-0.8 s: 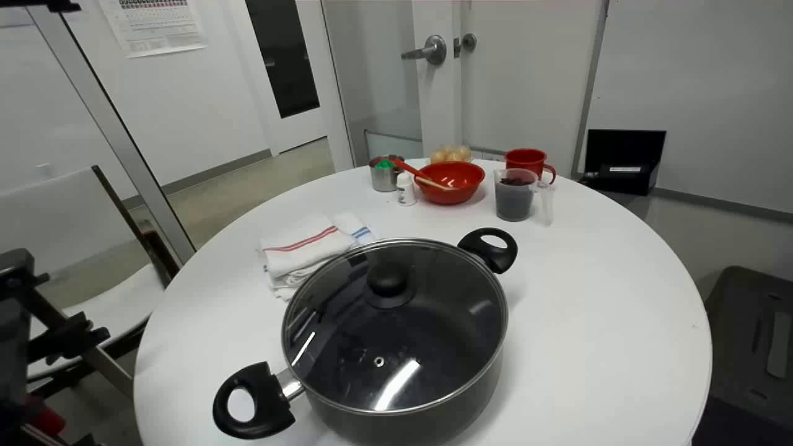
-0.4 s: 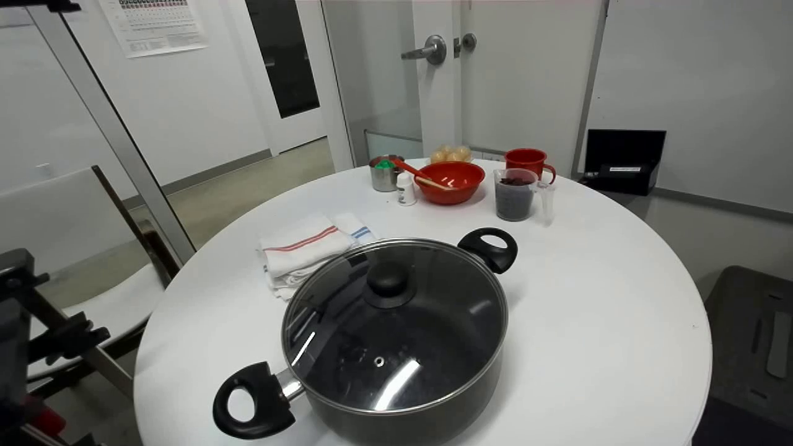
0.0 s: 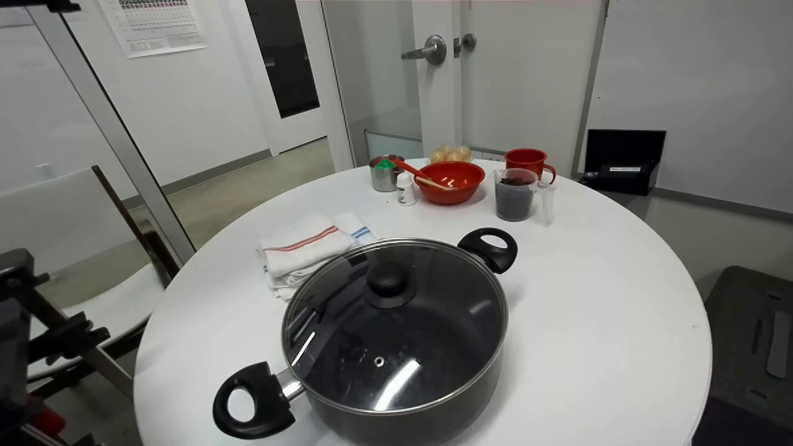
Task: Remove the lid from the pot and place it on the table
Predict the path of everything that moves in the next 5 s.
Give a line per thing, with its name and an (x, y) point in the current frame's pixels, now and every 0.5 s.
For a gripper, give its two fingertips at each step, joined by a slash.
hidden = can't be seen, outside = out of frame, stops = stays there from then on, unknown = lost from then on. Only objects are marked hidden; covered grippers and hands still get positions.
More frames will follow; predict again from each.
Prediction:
gripper: outside outside outside (204, 87)/(221, 71) (248, 162)/(268, 134) (276, 230)/(302, 190) (301, 276)/(337, 229) (325, 288)/(367, 244) (336, 308)/(387, 266) (342, 311)/(397, 271) (364, 299)/(392, 278)

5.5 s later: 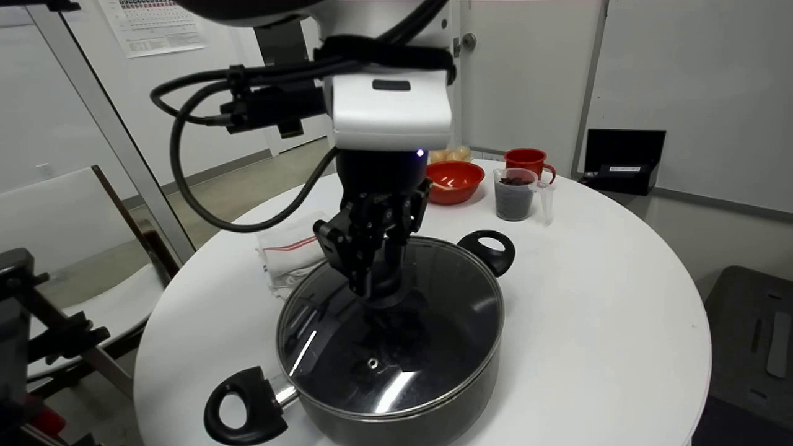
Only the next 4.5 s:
glass lid with black knob: (389, 327) (381, 285) (364, 234) (333, 188) (311, 181) (303, 203) (315, 234) (324, 245) (325, 250) (326, 254)
gripper: (363, 296)/(391, 274) (348, 265)/(375, 242) (343, 210)/(360, 191) (319, 161)/(327, 151) (299, 152)/(300, 149) (302, 180)/(297, 178) (318, 215)/(309, 212) (328, 228)/(317, 223) (332, 229)/(316, 223) (335, 225)/(312, 217)

